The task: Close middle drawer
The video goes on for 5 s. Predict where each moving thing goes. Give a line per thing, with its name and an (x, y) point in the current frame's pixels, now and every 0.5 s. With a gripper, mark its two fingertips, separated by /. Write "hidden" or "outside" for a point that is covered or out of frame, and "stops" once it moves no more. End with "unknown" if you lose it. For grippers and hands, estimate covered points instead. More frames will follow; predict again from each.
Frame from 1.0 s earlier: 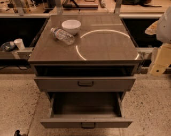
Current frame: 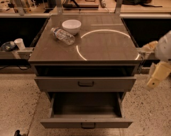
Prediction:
robot gripper: (142, 48)/(146, 89) (134, 63)/(137, 101) (127, 77)/(128, 113) (120, 84)/(119, 121) (113, 91)/(110, 129) (108, 97)/(105, 135) (106, 101)/(106, 135) (103, 112)/(103, 132) (101, 125)/(101, 128) (102, 128)/(102, 129) (102, 129)/(102, 130)

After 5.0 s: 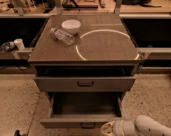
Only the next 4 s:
gray drawer with black handle: (87, 110) (87, 110) (87, 110) (87, 108) (86, 105) (86, 102) (86, 99) (86, 98) (86, 96)
robot gripper: (102, 129)/(102, 130) (101, 127)/(101, 129) (101, 125)/(100, 131) (101, 122)/(100, 132) (100, 118)/(99, 130) (100, 113)/(98, 128) (100, 110)/(98, 128) (101, 107)/(98, 127) (102, 103)/(98, 127)

